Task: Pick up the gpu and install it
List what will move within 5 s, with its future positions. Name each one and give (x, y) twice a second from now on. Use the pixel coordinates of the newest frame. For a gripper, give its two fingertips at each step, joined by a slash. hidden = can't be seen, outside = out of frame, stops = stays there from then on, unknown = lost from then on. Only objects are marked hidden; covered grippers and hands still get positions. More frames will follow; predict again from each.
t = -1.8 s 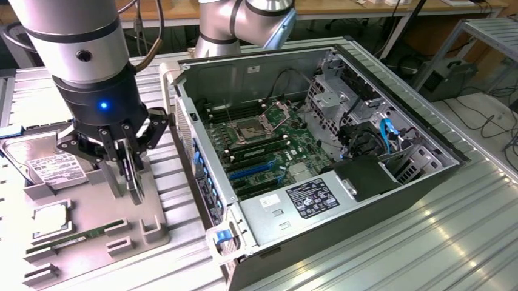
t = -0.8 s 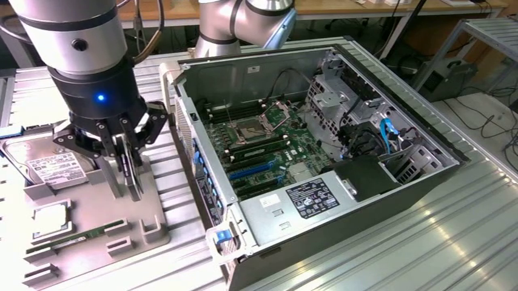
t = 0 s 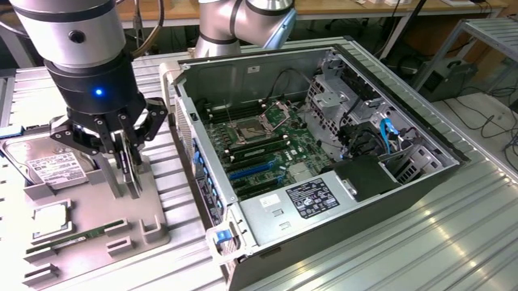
graphics card with fan: (127, 162) (126, 159) (125, 156) (124, 153) (123, 150) (122, 147) (121, 144) (120, 141) (119, 138) (116, 130) (114, 123)
gripper: (137, 160)/(124, 164) (136, 158)/(123, 162) (135, 155)/(122, 159) (134, 152)/(121, 156) (133, 150)/(119, 153) (133, 148)/(119, 152) (132, 146)/(118, 150) (131, 142)/(116, 145) (130, 138)/(115, 142) (128, 134)/(113, 138) (126, 126)/(110, 130)

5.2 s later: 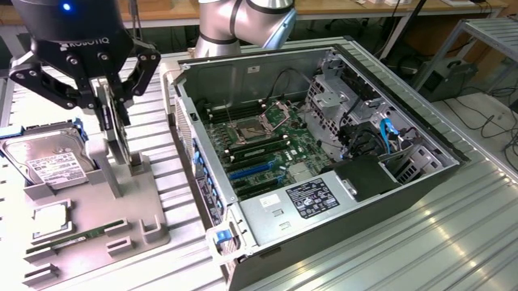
graphics card with fan: (113, 120) (110, 115) (109, 112) (108, 110) (111, 109) (114, 109) (117, 108) (120, 107) (123, 107) (125, 107) (128, 106)
gripper: (125, 123)/(109, 127) (123, 118)/(107, 122) (122, 114)/(105, 118) (121, 114)/(105, 118) (123, 114)/(106, 117) (126, 113)/(109, 117) (129, 113)/(112, 116) (131, 112)/(115, 116) (133, 112)/(117, 115) (136, 111)/(120, 115) (139, 111)/(123, 115)

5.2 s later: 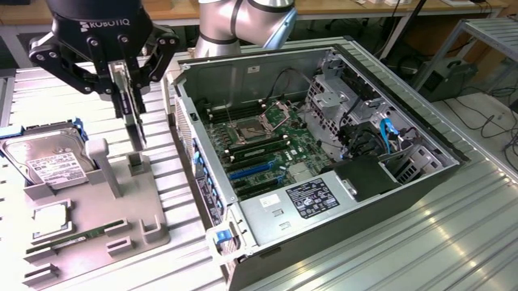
graphics card with fan: (129, 106) (133, 105) (135, 104) (157, 101) (185, 98) (217, 93) (238, 89) (251, 87) (255, 86) (260, 85) (267, 84)
gripper: (140, 111)/(124, 114) (143, 110)/(127, 114) (147, 110)/(132, 113) (171, 106)/(156, 109) (191, 102)/(178, 105) (220, 97)/(208, 100) (243, 93)/(231, 95) (248, 92)/(236, 94) (251, 91)/(240, 94) (258, 90)/(247, 93) (264, 89)/(253, 92)

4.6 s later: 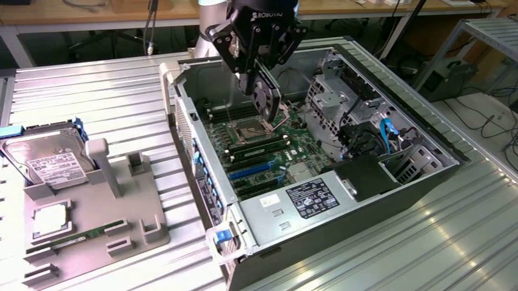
graphics card with fan: (261, 85) (269, 84) (276, 82) (282, 80) (289, 78) (296, 76) (302, 74) (307, 73) stops
gripper: (259, 90)/(247, 92) (265, 89)/(254, 91) (272, 88)/(261, 90) (277, 87)/(267, 89) (284, 86)/(274, 88) (293, 84)/(284, 86) (300, 83)/(291, 85) (307, 82)/(297, 84) stops

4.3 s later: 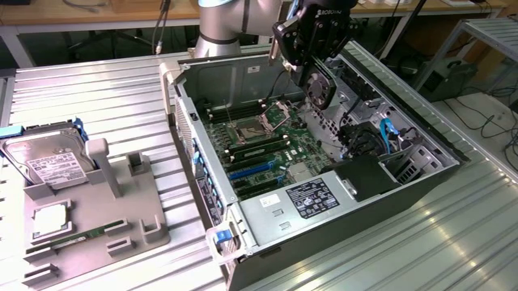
graphics card with fan: (308, 71) (308, 71) (308, 70) (307, 69) (307, 69) (305, 68) (304, 67) (303, 66) stops

